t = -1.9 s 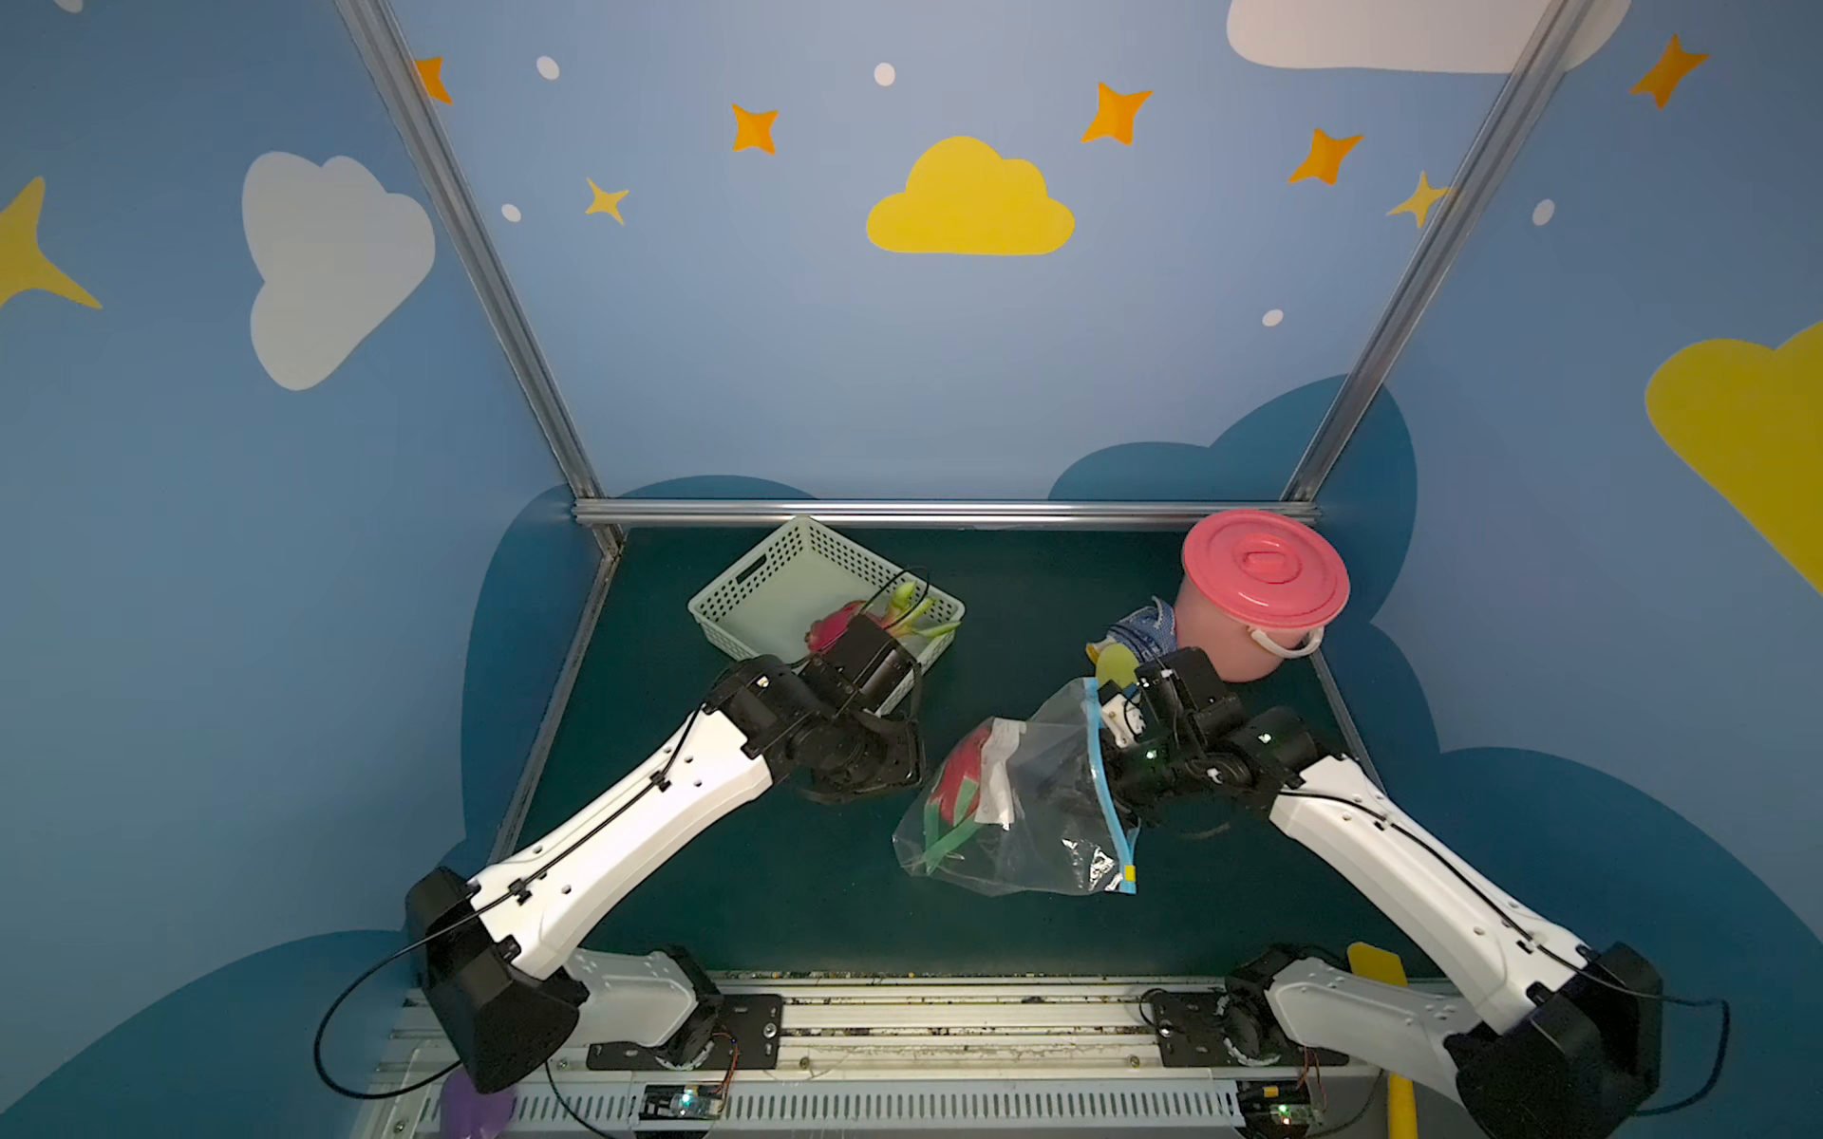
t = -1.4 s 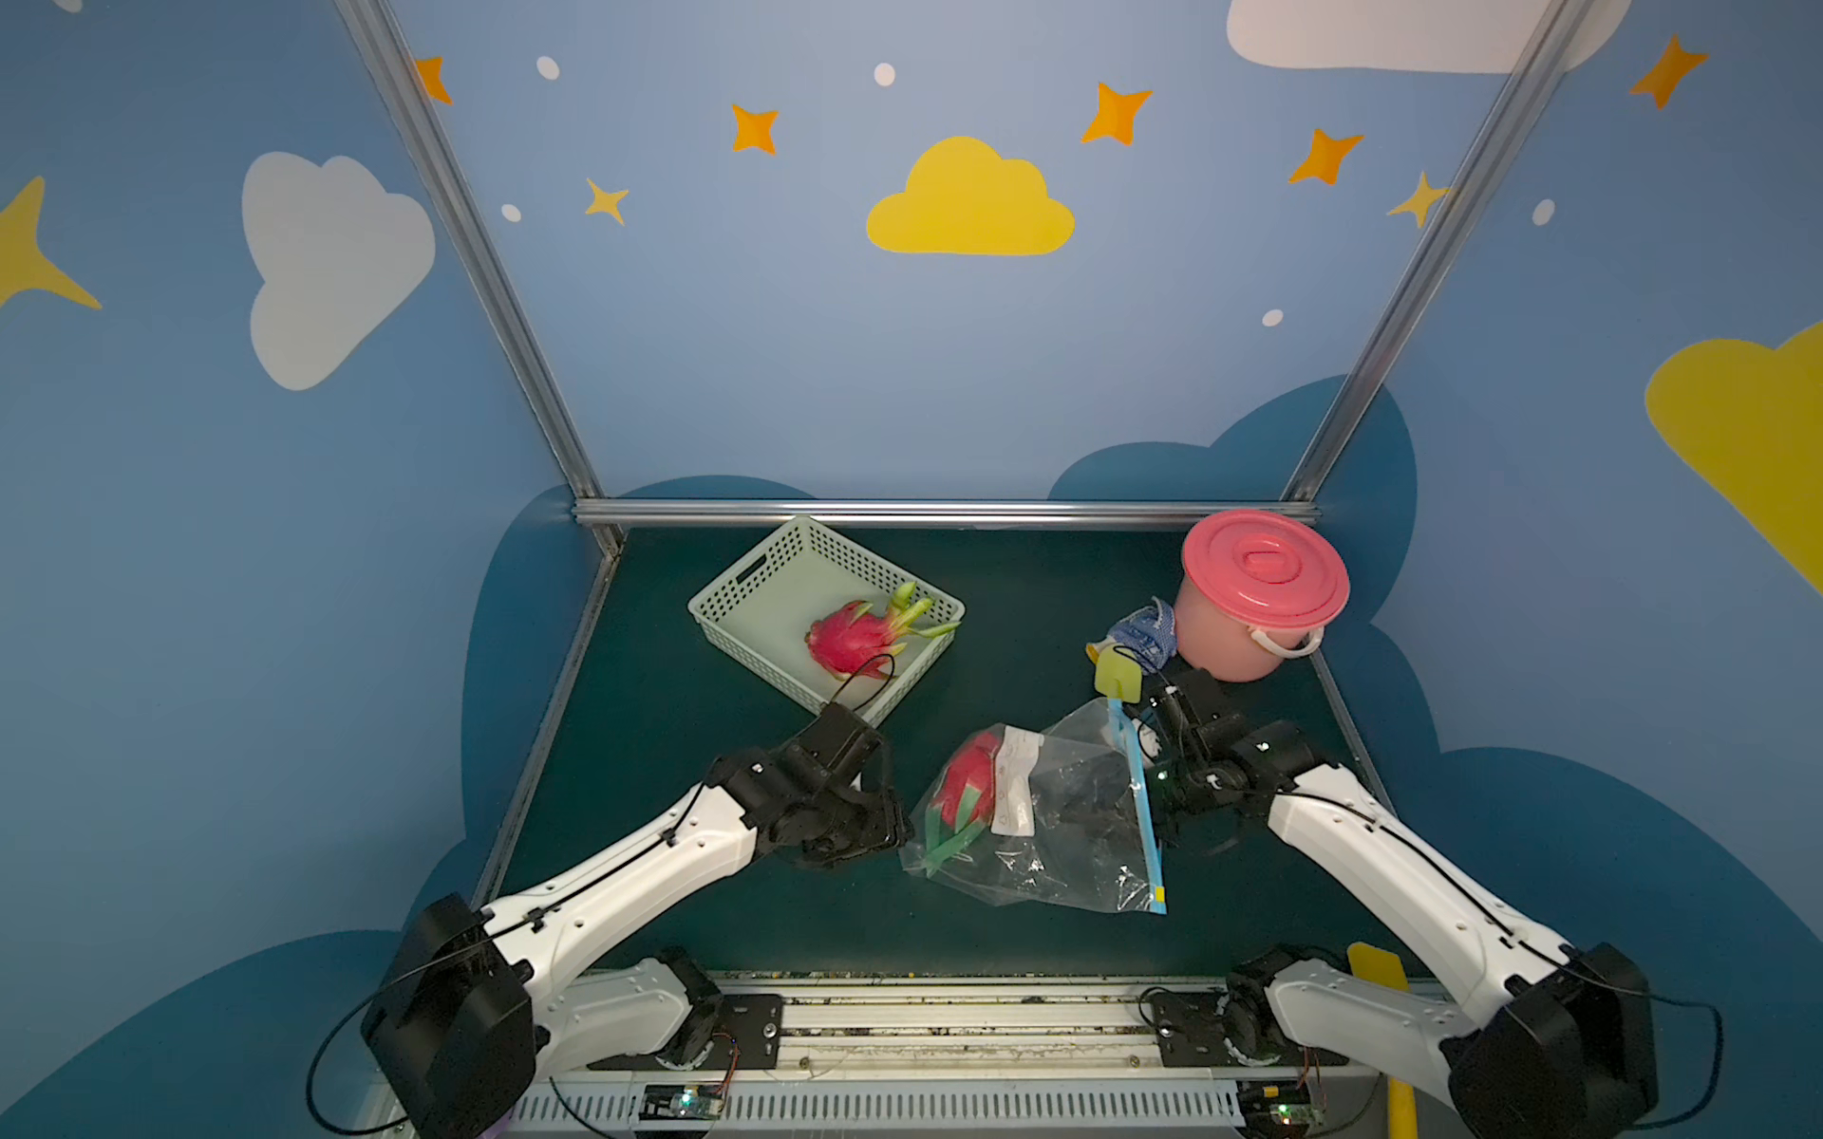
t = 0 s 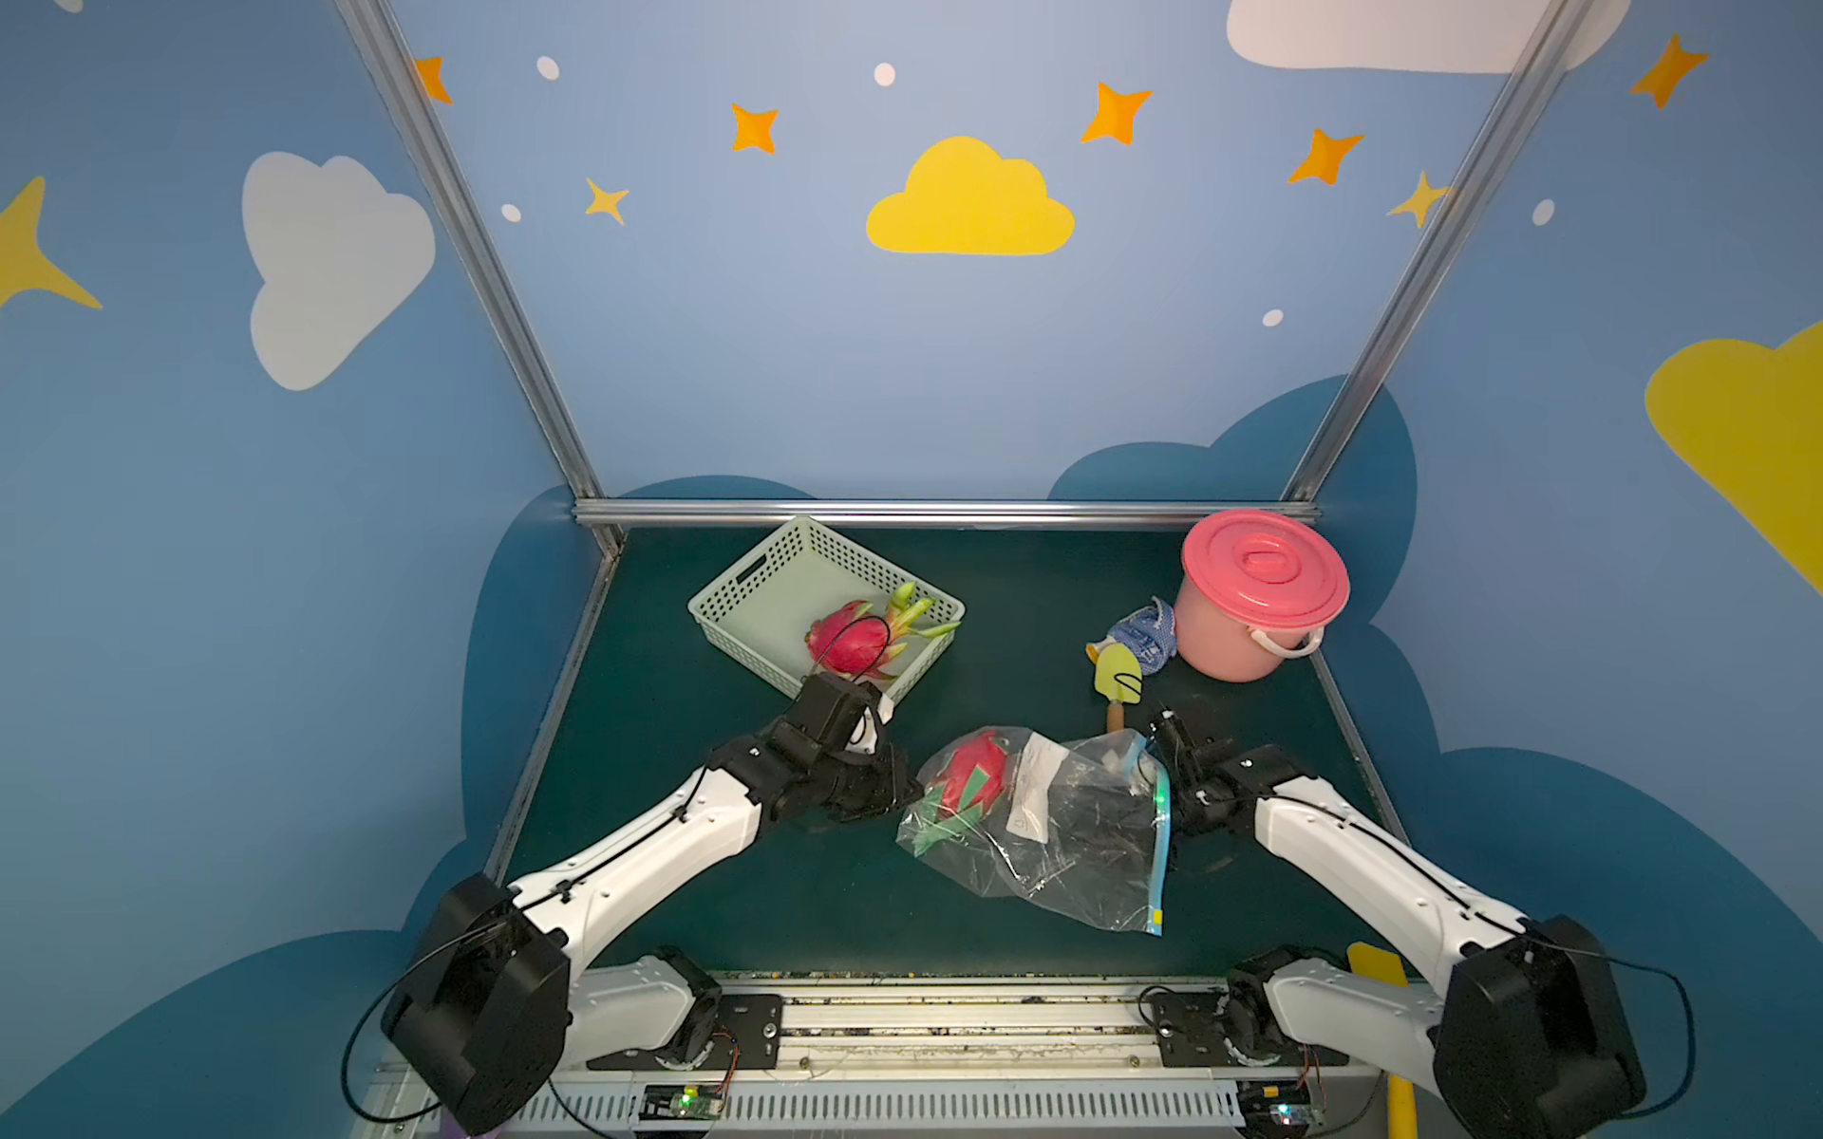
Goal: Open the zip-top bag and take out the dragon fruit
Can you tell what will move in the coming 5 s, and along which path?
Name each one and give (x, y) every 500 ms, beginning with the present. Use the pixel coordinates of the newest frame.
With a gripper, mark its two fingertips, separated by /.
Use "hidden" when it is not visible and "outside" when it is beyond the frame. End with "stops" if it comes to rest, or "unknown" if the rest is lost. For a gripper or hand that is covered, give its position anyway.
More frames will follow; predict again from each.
clear zip-top bag with blue seal: (1048, 820) (1032, 838) (1021, 849) (1017, 852) (1012, 858) (1008, 863) (1012, 865) (1015, 857) (1017, 843) (1037, 857) (1037, 886)
red dragon fruit with green scales: (968, 780) (957, 802) (946, 817) (943, 822) (943, 829) (943, 834) (950, 833) (955, 827) (957, 820) (974, 837) (977, 851)
left gripper: (903, 812)/(914, 780) (914, 785)/(924, 769) (913, 782)/(922, 766) (901, 790)/(910, 769) (890, 797)/(898, 774) (888, 805)/(897, 780) (915, 829)/(926, 810) (940, 818)/(951, 803) (968, 777)/(980, 766) (968, 789)/(980, 777) (929, 826)/(934, 817)
right gripper: (1154, 800)/(1151, 783) (1127, 829)/(1124, 810) (1109, 840)/(1106, 820) (1102, 838)/(1099, 819) (1088, 834)/(1085, 816) (1077, 831)/(1074, 814) (1078, 833)/(1076, 816) (1089, 835)/(1086, 818) (1105, 837)/(1102, 820) (1102, 837)/(1099, 823) (1151, 886)/(1151, 866)

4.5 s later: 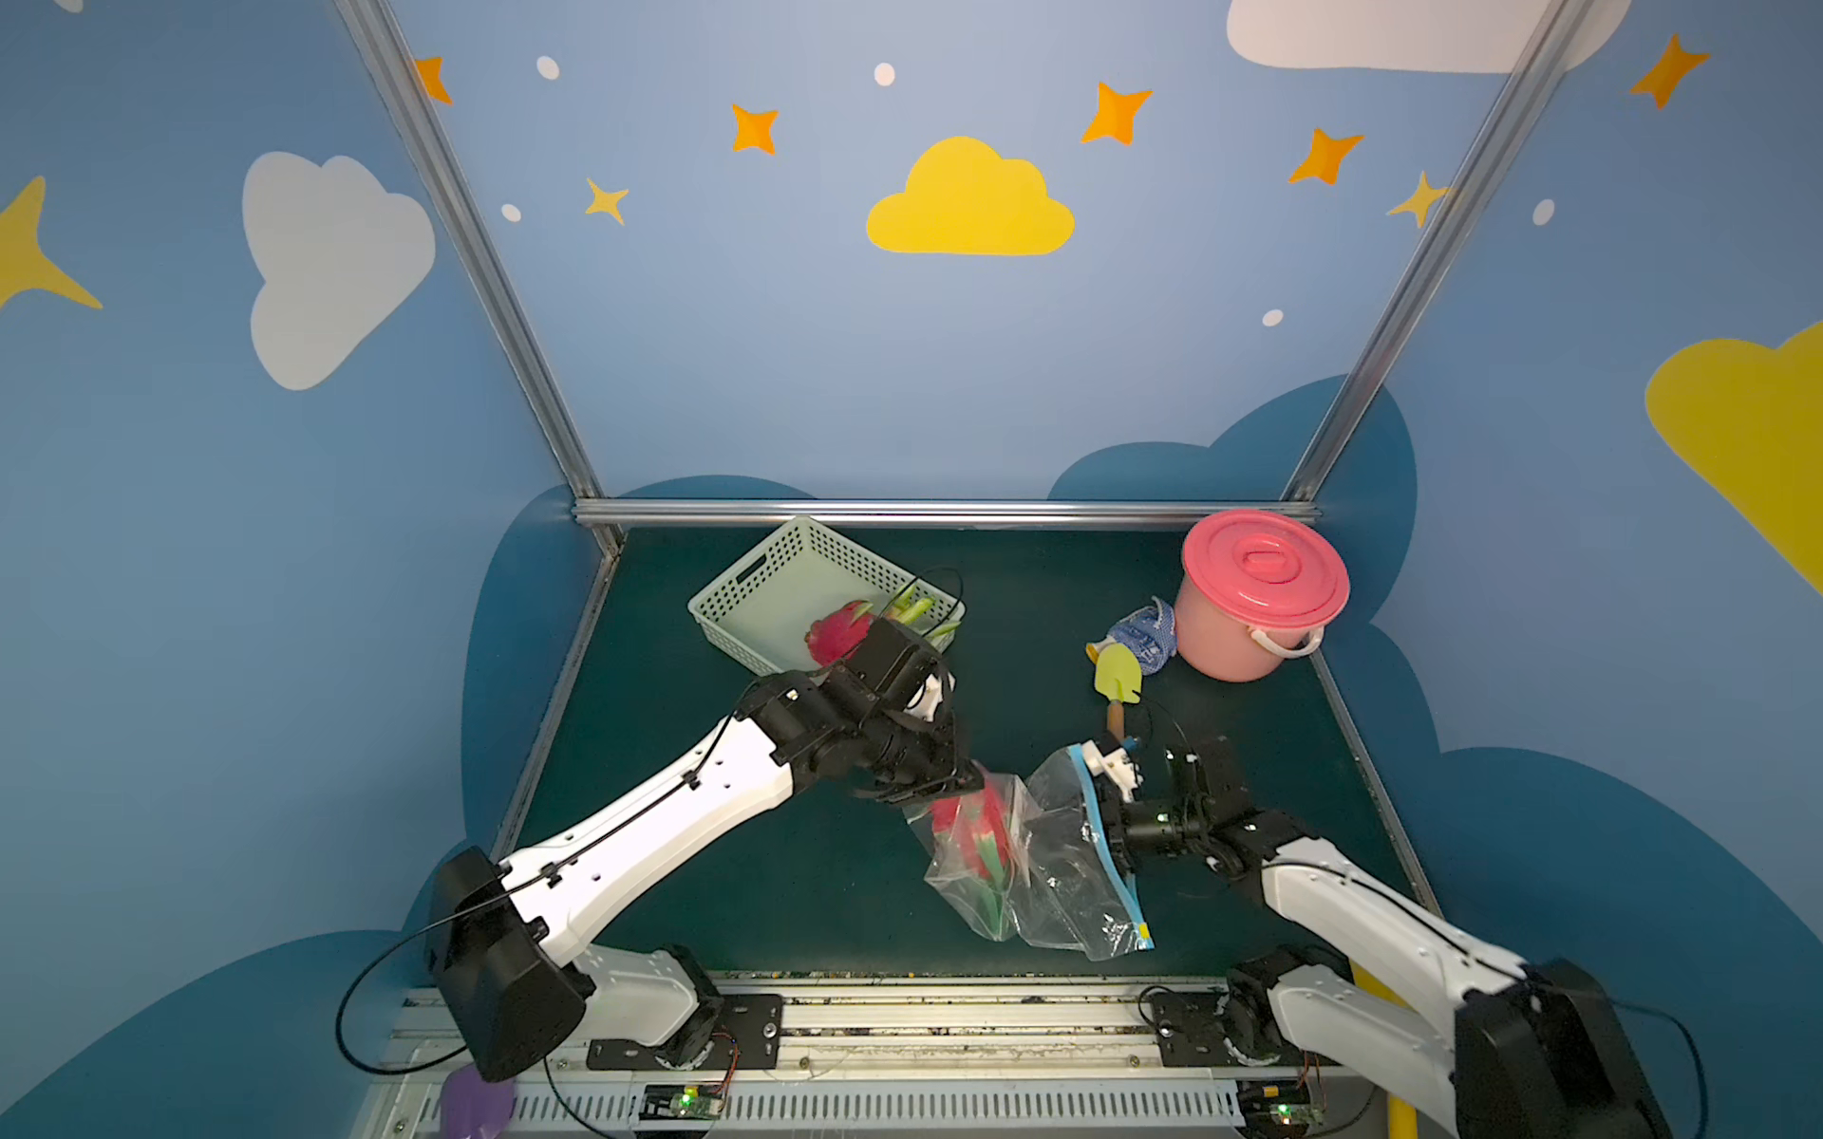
clear zip-top bag with blue seal: (1037, 857) (1037, 886) (992, 883) (973, 869) (961, 864) (952, 867) (954, 871) (953, 868) (953, 866) (984, 843) (1034, 795)
red dragon fruit with green scales: (974, 837) (977, 851) (965, 851) (961, 848) (953, 847) (943, 849) (946, 850) (945, 845) (953, 836) (1008, 810) (1059, 764)
left gripper: (968, 789)/(980, 777) (929, 826)/(934, 817) (862, 859)/(873, 850) (854, 856)/(866, 848) (853, 854)/(864, 847) (846, 857)/(857, 851) (847, 855)/(858, 849) (852, 857)/(863, 851) (853, 855)/(865, 850) (853, 849)/(870, 842) (835, 841)/(864, 828)
right gripper: (1102, 837)/(1099, 823) (1151, 886)/(1151, 866) (1106, 893)/(1106, 873) (1053, 862)/(1043, 836) (1016, 843)/(1000, 817) (999, 847)/(979, 822) (1002, 873)/(982, 839) (983, 870)/(966, 834) (981, 868)/(968, 831) (1033, 838)/(1025, 810) (1086, 804)/(1080, 777)

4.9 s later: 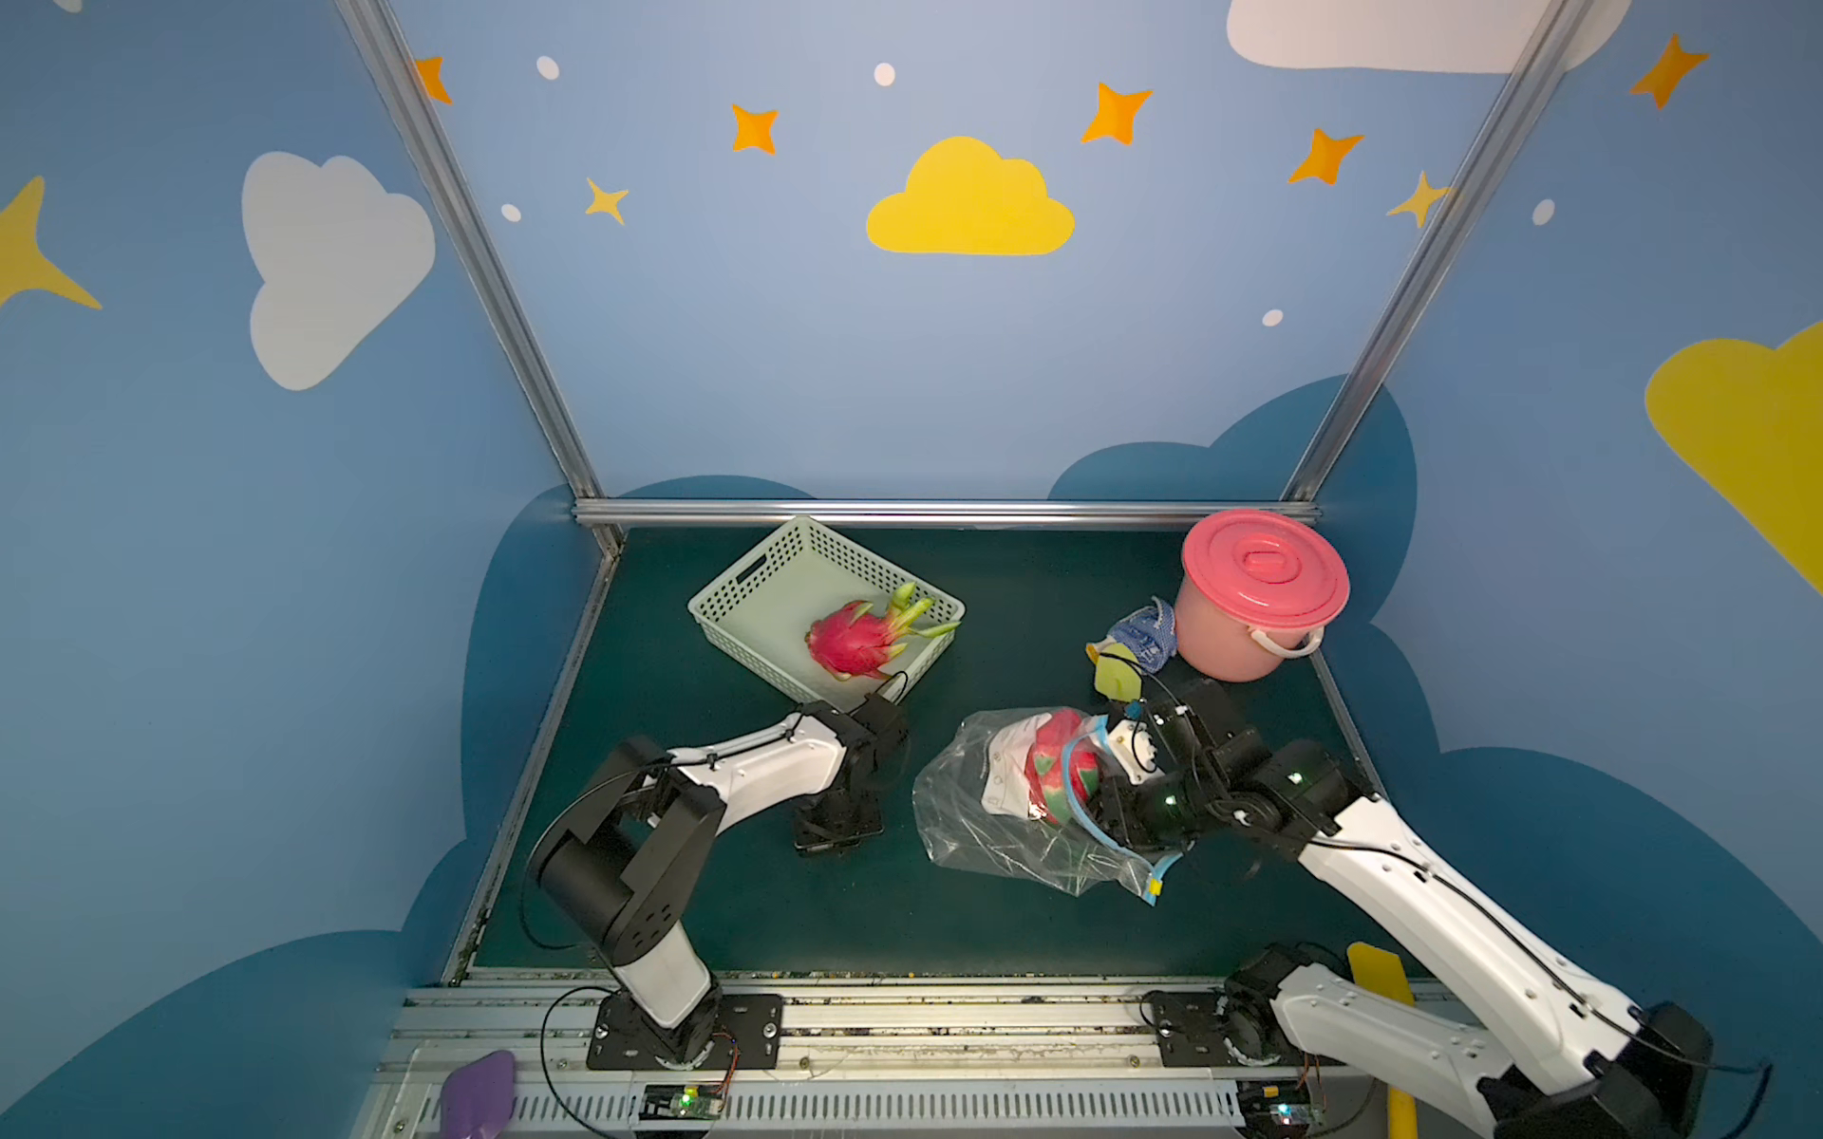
clear zip-top bag with blue seal: (1037, 800) (1023, 775) (1008, 749) (998, 724) (959, 728) (869, 766) (900, 822) stops
red dragon fruit with green scales: (1062, 769) (1045, 743) (1028, 718) (1036, 698) (1049, 710) (1059, 746) (1052, 717) (905, 587) (852, 576) (828, 585) (823, 587)
left gripper: (826, 851)/(863, 840) (873, 802)/(869, 782) (920, 752)/(874, 723) (914, 723)/(872, 704) (853, 746)/(850, 735) (772, 797)/(766, 785) (787, 837)/(782, 826) (824, 805)/(799, 773) (805, 785)/(778, 746) (789, 769)/(761, 725) (752, 764)/(723, 716)
right gripper: (1088, 809)/(1082, 780) (1075, 787)/(1071, 763) (1062, 766)/(1060, 746) (1070, 752)/(1067, 732) (1082, 765)/(1080, 745) (1106, 787)/(1106, 767) (1084, 749)/(1084, 732) (936, 608)/(933, 593) (887, 565)/(881, 547) (867, 536)/(854, 511) (1030, 637)/(1013, 607)

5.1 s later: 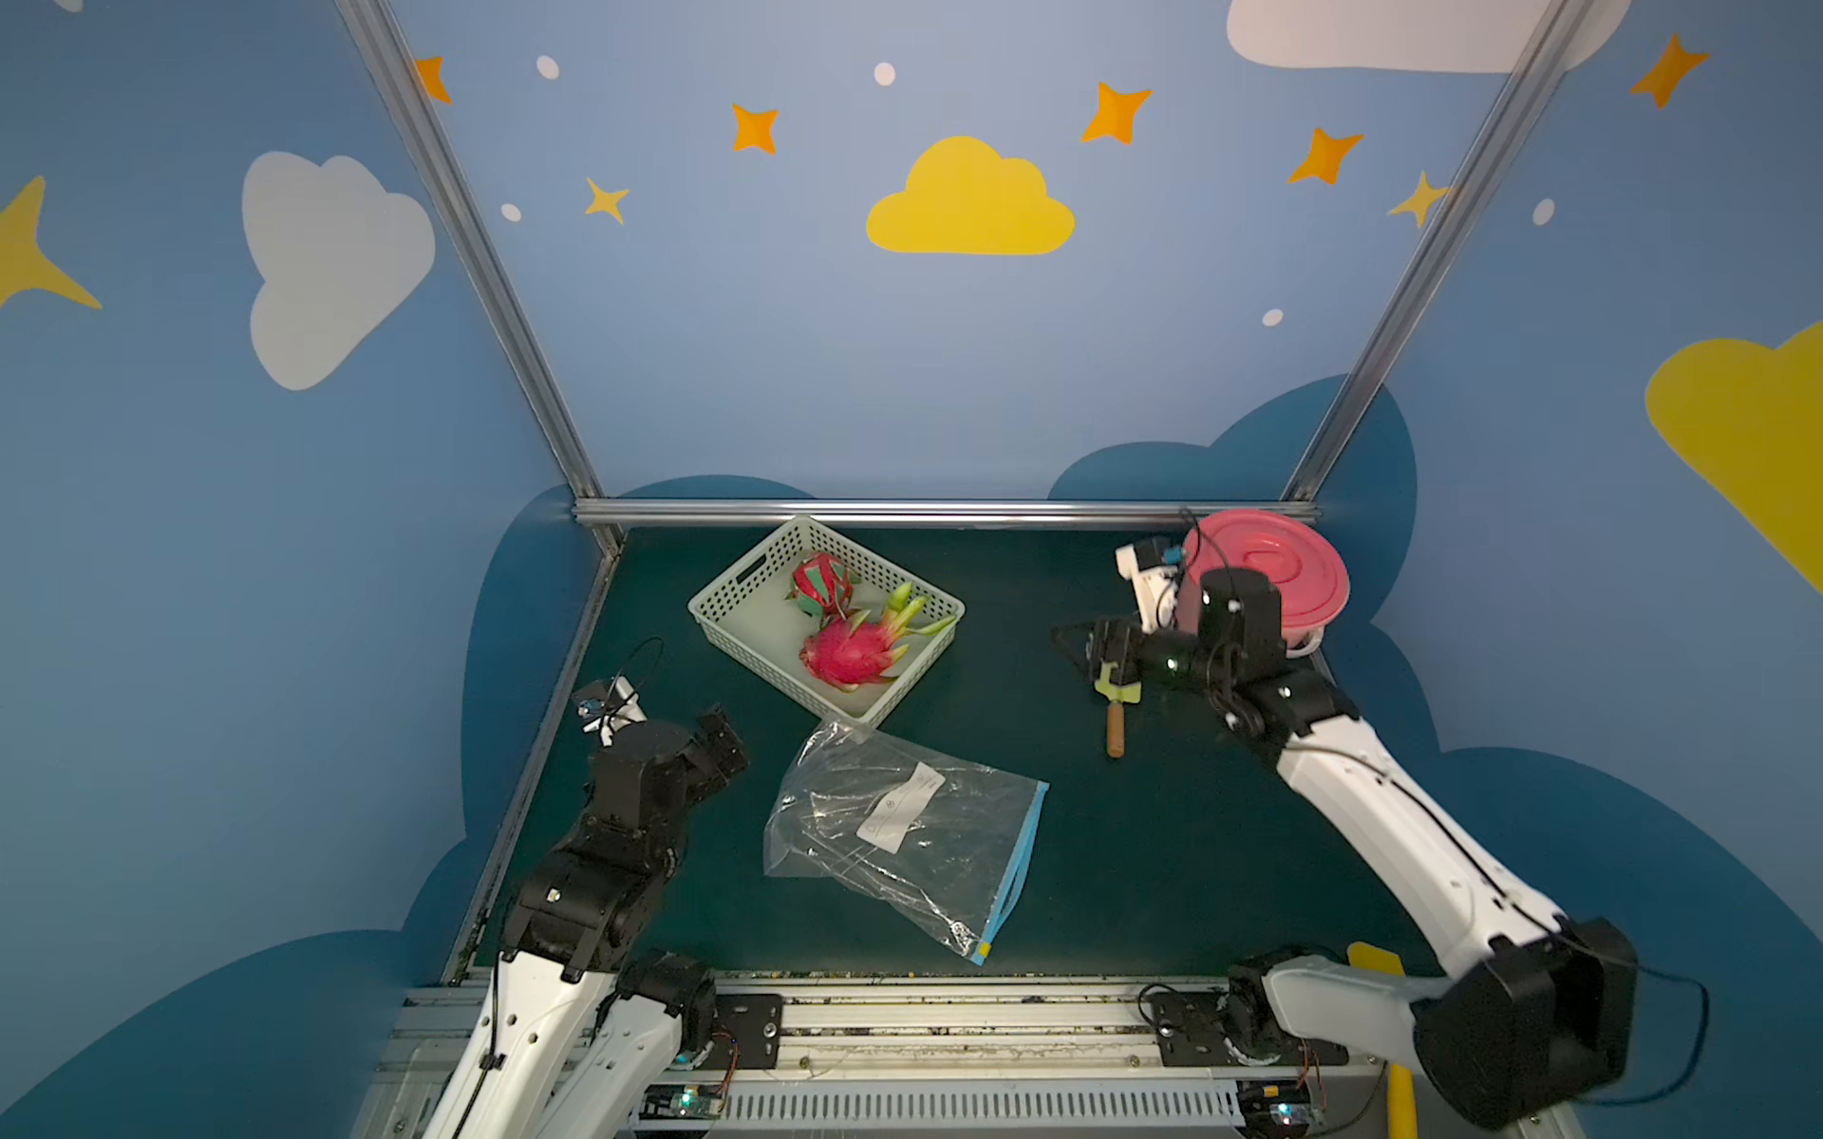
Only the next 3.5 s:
left gripper: (743, 763)/(715, 715) (749, 755)/(720, 715) (728, 752)/(697, 712) (748, 736)/(719, 701) (759, 724)/(736, 688) stops
right gripper: (1071, 663)/(1054, 632) (1167, 733)/(1158, 691) (1160, 735)/(1154, 695) (1151, 753)/(1146, 713) stops

